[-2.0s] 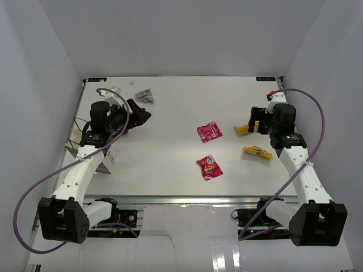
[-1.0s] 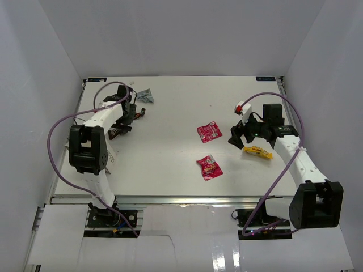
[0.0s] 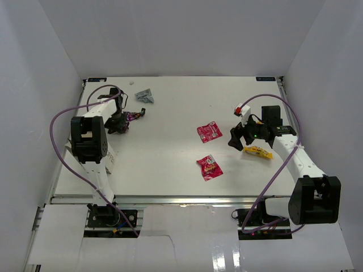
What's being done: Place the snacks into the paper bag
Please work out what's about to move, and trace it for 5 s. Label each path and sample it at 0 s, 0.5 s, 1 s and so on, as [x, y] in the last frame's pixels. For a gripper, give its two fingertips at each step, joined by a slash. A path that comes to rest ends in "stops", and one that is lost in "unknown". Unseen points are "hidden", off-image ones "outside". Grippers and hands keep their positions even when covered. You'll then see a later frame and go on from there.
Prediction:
dark purple-brown candy packet: [119, 130] [124, 114] [106, 87] [82, 104] hidden hidden hidden hidden hidden hidden hidden
robot's left gripper: [121, 133]/[123, 126] [128, 115]/[130, 113] [107, 87]/[109, 85] [81, 105]/[83, 102] [78, 127]/[80, 125] [79, 131]/[81, 128] [78, 139]/[83, 133] [77, 137]/[92, 122] [100, 107]/[118, 100] [104, 109]/[121, 104] [103, 102]/[121, 98]
robot's right gripper: [228, 143]/[238, 131] [228, 144]/[239, 132] [228, 142]/[238, 131] [226, 142]/[237, 130] [226, 145]/[236, 133] [226, 145]/[236, 134] [226, 146]/[236, 134] [221, 154]/[228, 140] [207, 165]/[218, 155] [201, 169]/[216, 159] [204, 165]/[208, 162]

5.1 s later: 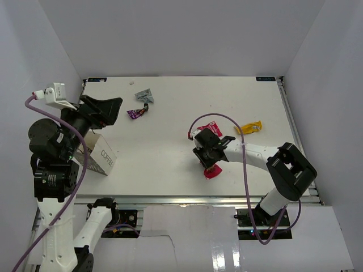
red snack packet with picture: [211, 169] [171, 158] [124, 144] [85, 133] [82, 138] [86, 140] hidden hidden hidden hidden hidden
robot's left gripper: [103, 100]/[121, 97] [104, 83]/[121, 86] [100, 82]/[113, 90] [101, 85]/[114, 91] [103, 87]/[115, 92] [106, 89]/[117, 93] [109, 88]/[121, 92] [130, 81]/[142, 78] [149, 105]/[164, 108] [138, 107]/[151, 113] [139, 109]/[147, 112]
robot's right gripper: [204, 165]/[208, 162] [174, 151]/[174, 145] [97, 133]/[96, 126] [71, 123]/[73, 115] [72, 131]/[73, 124] [77, 142]/[80, 128] [80, 148]/[82, 127] [173, 140]/[172, 123] [211, 151]/[211, 135] [215, 153]/[215, 138] [215, 154]/[215, 140]

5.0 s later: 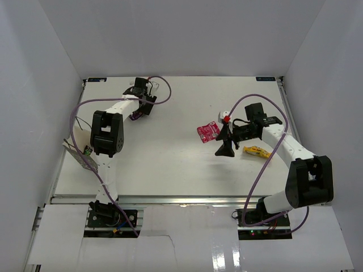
purple candy packet: [137, 112] [134, 115] [113, 110] [99, 133] [95, 139] [93, 143] hidden hidden hidden hidden hidden
robot's left gripper: [138, 108]/[147, 112] [144, 110]/[146, 111] [113, 98]/[117, 98] [98, 116]/[101, 115] [84, 124]/[87, 123] [81, 124]/[89, 121] [80, 121]/[98, 114] [113, 103]/[129, 102] [121, 104]/[134, 102] [127, 104]/[137, 100] [131, 112]/[139, 107]
robot's right gripper: [215, 154]/[215, 140] [214, 152]/[215, 139] [214, 153]/[214, 139] [214, 153]/[214, 139] [215, 154]/[215, 140] [215, 154]/[216, 140] [216, 154]/[216, 140] [214, 138]/[227, 135] [204, 126]/[218, 122] [205, 128]/[220, 124] [206, 133]/[218, 128]

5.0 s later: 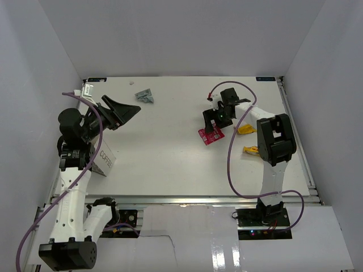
red snack packet with white text: [211, 134] [210, 136] [206, 137] [176, 118] [107, 130] hidden hidden hidden hidden hidden hidden
robot's left gripper: [131, 112]/[139, 107] [146, 121]/[153, 116] [166, 131]/[176, 124] [161, 86]/[171, 93] [144, 77]/[153, 91] [135, 81]/[142, 98] [130, 86]/[136, 104] [123, 93]/[129, 114] [125, 95]/[130, 115] [125, 96]/[130, 115] [127, 94]/[133, 112]
robot's right gripper: [206, 133]/[218, 128] [206, 133]/[213, 129] [204, 138]/[207, 137] [169, 119]/[168, 115] [100, 126]/[100, 121] [76, 124]/[78, 119] [74, 118]/[78, 114] [71, 136]/[74, 131] [76, 137]/[79, 132] [74, 141]/[85, 128] [79, 140]/[90, 126]

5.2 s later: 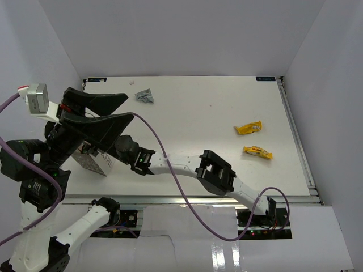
yellow candy packet: [248, 128] [248, 128] [248, 128] [248, 128] [248, 126] [213, 129] [140, 137] hidden hidden [86, 150] [83, 150]
robot's left gripper: [127, 94]/[133, 111] [131, 91]/[138, 108] [153, 97]/[164, 104] [159, 100]/[171, 104] [157, 105]/[167, 107] [152, 99]/[163, 103] [126, 89]/[137, 102] [120, 91]/[130, 104] [116, 95]/[125, 108] [118, 98]/[127, 110] [132, 74]/[148, 78]
robot's right gripper: [83, 140]/[94, 125] [107, 140]/[107, 118] [217, 138]/[223, 124] [250, 137]/[253, 124] [250, 130]/[250, 124] [224, 130]/[224, 128] [138, 151]/[136, 148] [86, 136]/[86, 133] [74, 133]/[75, 130] [74, 143]/[78, 132] [134, 126]/[134, 113]

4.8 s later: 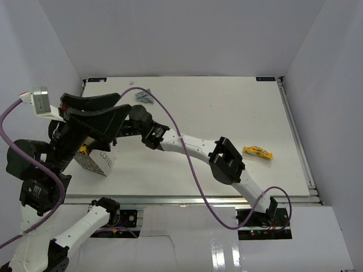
grey-blue snack packet: [145, 96] [145, 96] [145, 96] [145, 96] [145, 96] [147, 96] [94, 101] [84, 120] hidden hidden hidden
robot's left gripper: [120, 92]/[131, 102] [144, 69]/[160, 64] [142, 89]/[157, 83] [138, 99]/[148, 90] [142, 104]/[147, 97] [146, 99]/[148, 97] [96, 108]/[98, 105] [76, 130]/[78, 126] [67, 133]/[69, 129] [77, 135]/[80, 132] [78, 142]/[82, 135]
robot's right gripper: [88, 145]/[89, 133] [186, 110]/[194, 99] [227, 121]/[241, 112] [226, 125]/[240, 117] [228, 125]/[242, 117] [227, 128]/[239, 120] [226, 131]/[238, 123] [227, 133]/[238, 124] [227, 134]/[239, 125] [231, 133]/[243, 124] [231, 133]/[243, 124]

